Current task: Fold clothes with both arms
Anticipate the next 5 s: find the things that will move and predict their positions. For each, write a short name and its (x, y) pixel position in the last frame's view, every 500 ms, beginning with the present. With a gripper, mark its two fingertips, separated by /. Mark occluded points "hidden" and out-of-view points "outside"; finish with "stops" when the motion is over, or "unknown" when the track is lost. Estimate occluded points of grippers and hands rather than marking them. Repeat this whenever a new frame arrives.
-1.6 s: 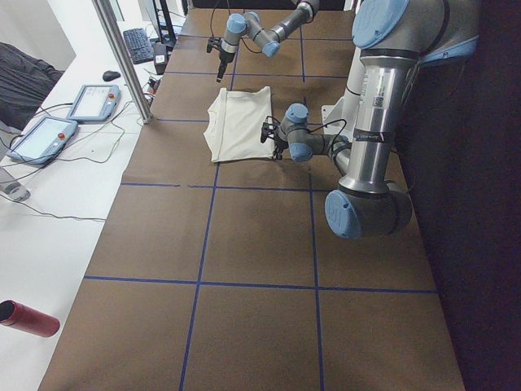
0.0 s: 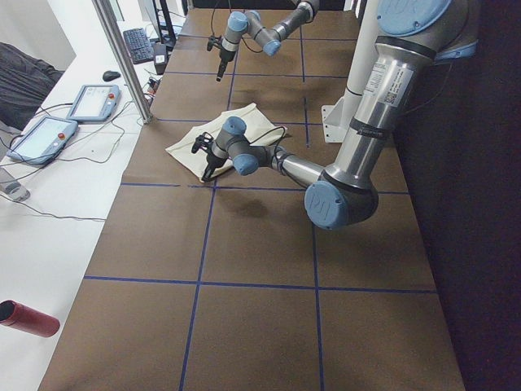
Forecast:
cream cloth garment: (226, 142) (222, 143) (217, 144) (212, 146) (212, 146) (212, 146) (212, 146) (214, 143) (220, 137) (226, 130) (229, 126)
robot's left gripper: (203, 180)/(203, 180) (174, 171)/(174, 171) (159, 169)/(162, 166) (164, 168)/(174, 154) (169, 170)/(181, 155) stops
robot's right gripper: (218, 81)/(221, 71) (218, 80)/(221, 70) (218, 80)/(221, 71) (220, 91)/(226, 83) (225, 110)/(229, 104) (227, 116)/(230, 110) (229, 119)/(232, 113) (230, 120)/(233, 115) (231, 120)/(231, 119) (238, 111)/(238, 110) (254, 99)/(254, 99)

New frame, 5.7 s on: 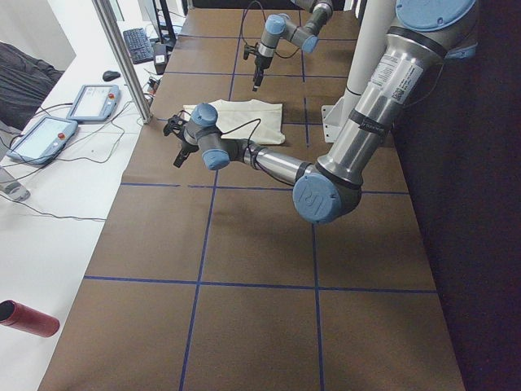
robot's left gripper: (178, 166)/(189, 150) (195, 169)/(206, 153) (207, 178)/(218, 160) (208, 179)/(219, 161) (208, 178)/(219, 161) (209, 177)/(220, 160) (209, 177)/(220, 159) (209, 177)/(219, 159) (209, 177)/(220, 159) (218, 160)/(226, 141) (251, 144)/(251, 124)
robot's right gripper: (254, 92)/(254, 84) (256, 90)/(254, 81) (268, 99)/(263, 89) (280, 105)/(274, 97) (282, 108)/(277, 101) (280, 105)/(279, 104) (278, 101)/(278, 101) (279, 93)/(279, 93) (283, 96)/(281, 90) (271, 84)/(269, 76) (263, 78)/(268, 75)

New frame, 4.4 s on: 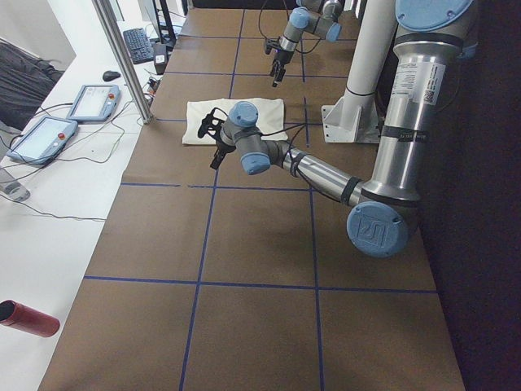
robot's left gripper: (214, 166)/(223, 147) (245, 145)/(246, 124) (274, 141)/(269, 126) (282, 140)/(277, 127) (283, 142)/(278, 130) (283, 143)/(279, 133) (284, 142)/(281, 134) (282, 137)/(282, 136) (280, 135)/(280, 135) stops
robot's right gripper: (273, 87)/(271, 78) (264, 79)/(268, 74) (262, 78)/(268, 75) (261, 77)/(268, 75) (261, 77)/(268, 74) (261, 77)/(268, 75) (261, 77)/(268, 75) (261, 80)/(269, 77) (274, 92)/(283, 89) (277, 102)/(285, 99) (273, 105)/(281, 102)

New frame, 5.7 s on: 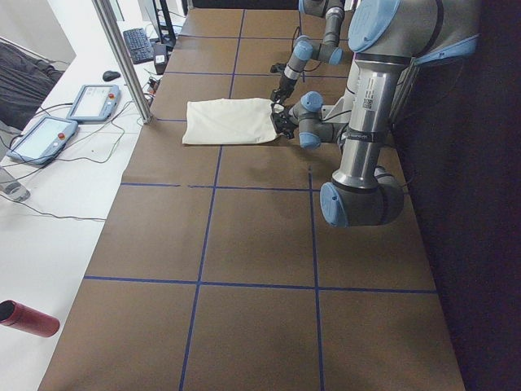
cream cloth garment: (233, 121) (233, 121) (234, 120) (236, 117) (241, 118) (246, 119) (249, 121) (247, 121) (245, 121) (241, 122) (238, 122)
robot's left gripper: (279, 132)/(279, 132) (279, 132)/(279, 131) (279, 132)/(279, 131) (281, 120)/(281, 120) (291, 100)/(291, 99) (283, 101)/(283, 100) (262, 107)/(262, 106) (243, 112)/(243, 111) (236, 119)/(236, 119) (233, 125)/(233, 124) (232, 126)/(232, 126)
robot's right gripper: (272, 107)/(279, 104) (272, 107)/(278, 105) (274, 106)/(275, 106) (275, 96)/(276, 96) (287, 75)/(287, 75) (284, 78)/(284, 78) (269, 85)/(269, 85) (255, 91)/(256, 91) (245, 99)/(245, 98) (238, 99)/(238, 99) (231, 101)/(231, 101)

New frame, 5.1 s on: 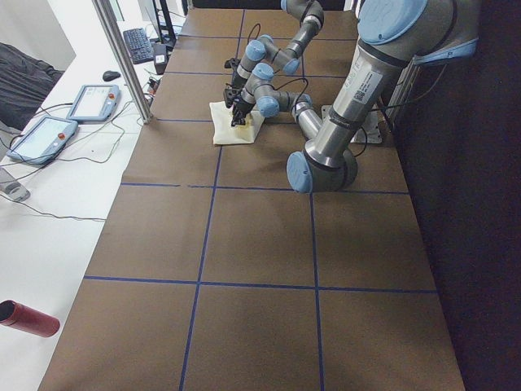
robot's left gripper: (232, 126)/(232, 126) (231, 129)/(231, 128) (228, 132)/(227, 122) (224, 137)/(226, 121) (224, 138)/(226, 122) (224, 138)/(226, 122) (224, 138)/(226, 121) (224, 137)/(226, 120) (224, 137)/(226, 120) (224, 138)/(226, 121) (230, 133)/(231, 116)
robot's right gripper: (230, 102)/(230, 102) (228, 103)/(228, 103) (220, 100)/(227, 97) (228, 101)/(237, 94) (228, 103)/(236, 96) (228, 105)/(235, 100) (228, 106)/(233, 103) (225, 103)/(225, 103) (216, 102)/(217, 102) (211, 102)/(215, 99) (201, 94)/(210, 86)

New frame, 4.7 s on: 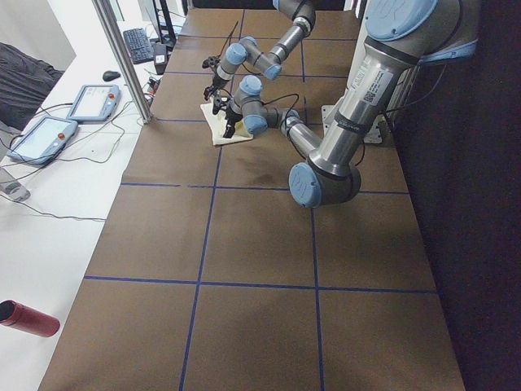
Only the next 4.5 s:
robot's left gripper: (225, 137)/(227, 120) (235, 130)/(236, 114) (244, 124)/(247, 106) (245, 125)/(249, 107) (242, 124)/(246, 107) (238, 125)/(243, 107) (239, 121)/(249, 106) (240, 126)/(251, 112) (241, 122)/(248, 114) (243, 119)/(244, 118)
robot's right gripper: (206, 99)/(213, 95) (201, 90)/(210, 82) (203, 86)/(212, 79) stops

